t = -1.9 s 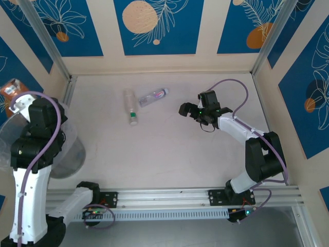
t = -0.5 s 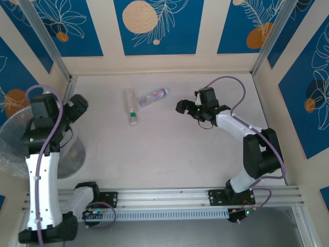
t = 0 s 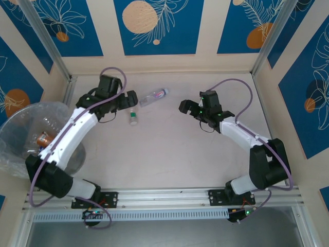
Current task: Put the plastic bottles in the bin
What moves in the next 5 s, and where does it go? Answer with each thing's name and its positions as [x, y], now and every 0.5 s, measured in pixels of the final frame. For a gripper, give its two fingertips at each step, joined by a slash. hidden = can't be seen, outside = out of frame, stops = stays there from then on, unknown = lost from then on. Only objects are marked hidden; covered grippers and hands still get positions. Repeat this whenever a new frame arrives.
clear bottle with green label: [131, 107] [131, 107] [131, 107] hidden hidden [129, 99] [116, 90] [96, 86] [59, 92] [33, 103] [40, 114]
robot's left gripper: [114, 104]/[132, 99] [123, 113]/[140, 110] [127, 118]/[141, 115] [127, 120]/[139, 118] [130, 119]/[136, 118] [128, 109]/[135, 109] [119, 105]/[127, 104] [103, 102]/[111, 100] [62, 111]/[70, 106] [39, 120]/[47, 113] [49, 134]/[56, 127]
robot's right gripper: [182, 106]/[197, 112] [196, 108]/[211, 116] [202, 110]/[216, 119] [206, 108]/[219, 119] [206, 111]/[220, 121] [204, 110]/[217, 121] [199, 107]/[212, 115] [199, 105]/[210, 113] [196, 104]/[208, 114] stops

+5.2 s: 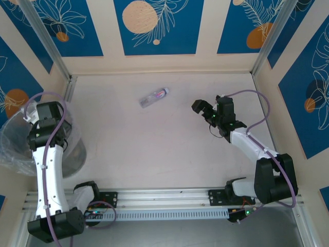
clear bottle with green label: [42, 118] [44, 121] [45, 123] [46, 125] stops
small clear bottle with purple label: [154, 98] [154, 98] [154, 98] [154, 98] [154, 98] [154, 98] [153, 99] [149, 104] [146, 108] [141, 114] [136, 122]
robot's left gripper: [47, 137]/[59, 126] [42, 134]/[57, 120] [56, 118]/[73, 103] [107, 98]/[127, 96] [137, 86]/[154, 93] [149, 80]/[162, 90] [153, 92]/[163, 101] [150, 99]/[157, 104] [144, 106]/[150, 109] [139, 117]/[145, 119] [134, 121]/[143, 125]
robot's right gripper: [195, 105]/[206, 114] [194, 105]/[205, 114] [188, 103]/[200, 112] [183, 102]/[196, 110] [191, 107]/[205, 114] [198, 111]/[213, 118] [202, 114]/[218, 121] [202, 114]/[218, 121] [201, 113]/[216, 121] [198, 114]/[213, 121] [196, 113]/[211, 121]

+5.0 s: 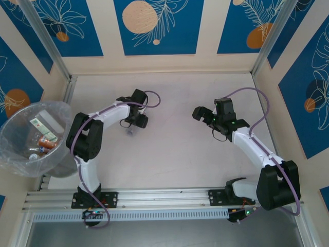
clear bottle with green label: [47, 126] [47, 126] [47, 126] [47, 126] hidden [50, 126] [51, 126] [53, 125] [55, 125] hidden [56, 125]
small clear bottle with purple label: [136, 122] [124, 115] [112, 107] [100, 99] [61, 103] hidden hidden hidden hidden hidden [37, 143]
robot's left gripper: [134, 121]/[143, 125] [134, 119]/[141, 122] [126, 105]/[134, 107] [97, 97]/[105, 96] [54, 101]/[64, 98] [4, 115]/[13, 108] [1, 119]/[10, 113] outside/[20, 110] [18, 108]/[40, 92] [71, 90]/[94, 84] [95, 107]/[115, 108]
robot's right gripper: [196, 113]/[211, 121] [196, 113]/[210, 121] [189, 109]/[203, 116] [180, 105]/[193, 110] [161, 106]/[173, 104] [161, 106]/[173, 102] [161, 104]/[172, 100] [160, 104]/[172, 99] [161, 103]/[174, 98] [176, 99]/[192, 98] [205, 102]/[223, 105]

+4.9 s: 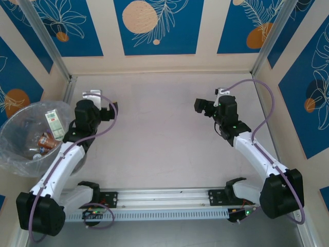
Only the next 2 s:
robot's left gripper: [93, 102]/[113, 102] [99, 119]/[117, 121] [98, 122]/[115, 123] [94, 119]/[112, 119] [95, 119]/[112, 119]
robot's right gripper: [199, 100]/[217, 102] [220, 110]/[237, 116] [218, 115]/[235, 120] [210, 117]/[226, 118] [207, 114]/[223, 114]

